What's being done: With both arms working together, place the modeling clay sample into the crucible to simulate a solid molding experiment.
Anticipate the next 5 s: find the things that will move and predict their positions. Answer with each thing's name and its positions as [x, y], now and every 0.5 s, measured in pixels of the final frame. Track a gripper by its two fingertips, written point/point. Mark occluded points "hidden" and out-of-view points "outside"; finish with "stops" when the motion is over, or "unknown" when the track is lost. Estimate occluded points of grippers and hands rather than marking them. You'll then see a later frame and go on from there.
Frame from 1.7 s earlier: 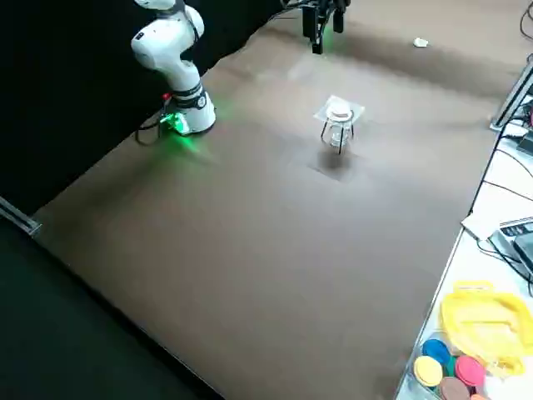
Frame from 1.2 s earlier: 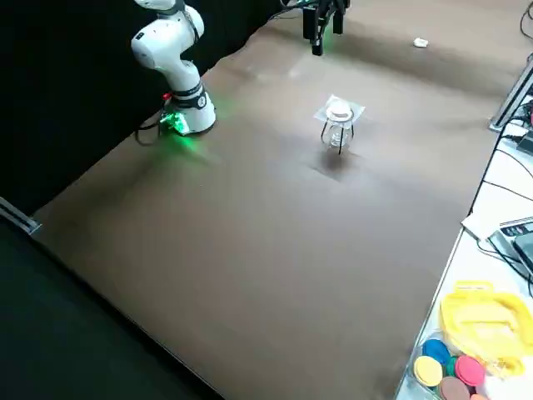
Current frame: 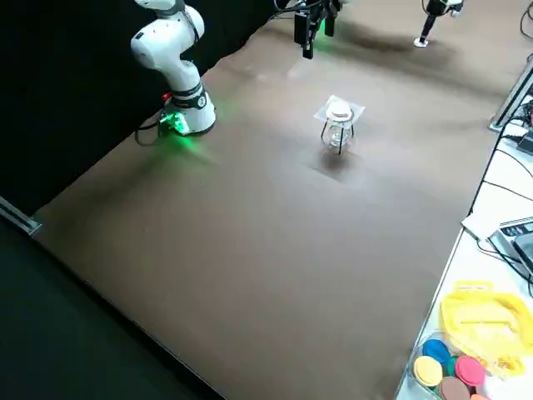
white modeling clay piece: [421, 42] [421, 42] [421, 42] [422, 42] [422, 42] [427, 33] [433, 19] [438, 6] [423, 3] [415, 1] hidden
robot's left gripper: [422, 40]/[425, 31] [415, 45]/[419, 37] [414, 46]/[417, 39] [414, 46]/[416, 41] [415, 45]/[417, 42] [422, 40]/[423, 37] [430, 22]/[430, 19] [431, 12]/[430, 10] [417, 7]/[415, 6] [406, 3]/[403, 3] outside
robot's right gripper: [310, 57]/[329, 37] [312, 66]/[326, 43] [310, 63]/[327, 42] [306, 61]/[323, 40] [305, 58]/[321, 37] [306, 57]/[322, 36] [310, 53]/[324, 32] [313, 47]/[328, 28] [316, 50]/[331, 30] [328, 63]/[342, 42] [336, 94]/[342, 85]

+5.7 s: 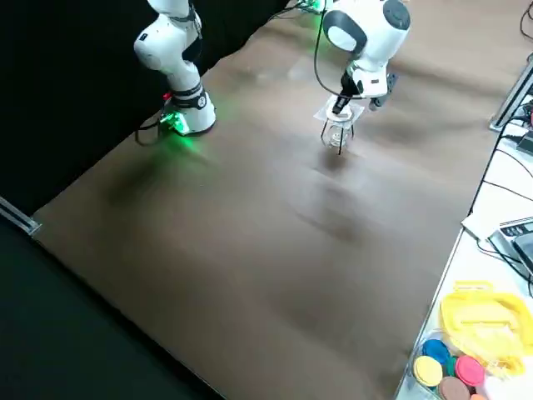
small white crucible: [340, 109] [340, 109] [340, 109] [340, 108] [347, 89] [353, 71] [361, 52] [378, 32] [384, 27] stops
robot's left gripper: outside/[395, 0] [397, 1]/[394, 1] [397, 1]/[394, 2] [397, 1]/[395, 2] [398, 1]/[395, 2] [399, 1]/[396, 2] [399, 0]/[396, 1] [399, 4]/[396, 5] [392, 5]/[389, 5] [388, 5]/[385, 6] [384, 11]/[382, 11]
robot's right gripper: [335, 112]/[340, 104] [336, 115]/[340, 108] [335, 115]/[338, 109] [334, 116]/[337, 112] [336, 113]/[336, 112] [341, 91]/[342, 90] [357, 54]/[358, 53] [374, 33]/[375, 32] [384, 31]/[385, 30] [383, 30]/[384, 29] [380, 27]/[381, 26]

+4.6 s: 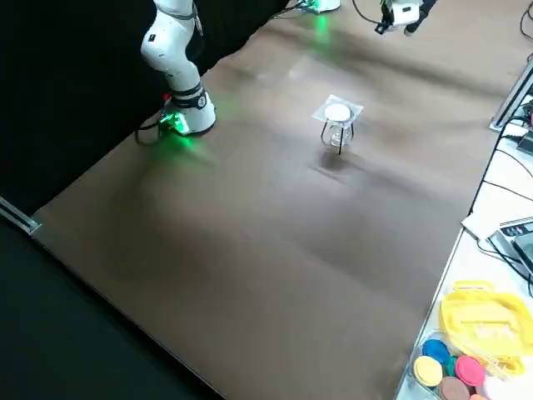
small white crucible: [387, 25] [385, 23] [383, 22] [383, 28] [384, 35] [379, 47] [356, 84] [349, 96] [345, 105] [342, 109] [340, 111]
robot's left gripper: [388, 5]/[385, 6] [384, 12]/[382, 12] [385, 13]/[381, 13] [392, 8]/[386, 9] outside outside outside outside outside outside outside
robot's right gripper: [383, 29]/[384, 28] [379, 26]/[380, 25] [379, 26]/[380, 24] [380, 26]/[381, 24] [379, 27]/[380, 26] [377, 55]/[378, 53] [350, 93]/[350, 92] [338, 110]/[338, 108] [338, 110]/[339, 108] [336, 115]/[336, 113] [333, 118]/[337, 110]

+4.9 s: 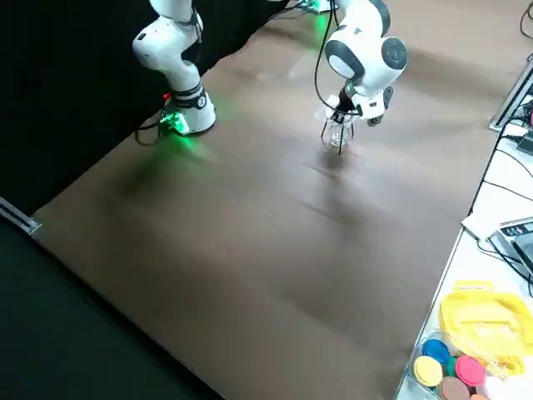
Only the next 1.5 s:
robot's right gripper: [334, 118]/[338, 110] [334, 117]/[338, 109] [345, 115]/[350, 104] [358, 101]/[364, 80]

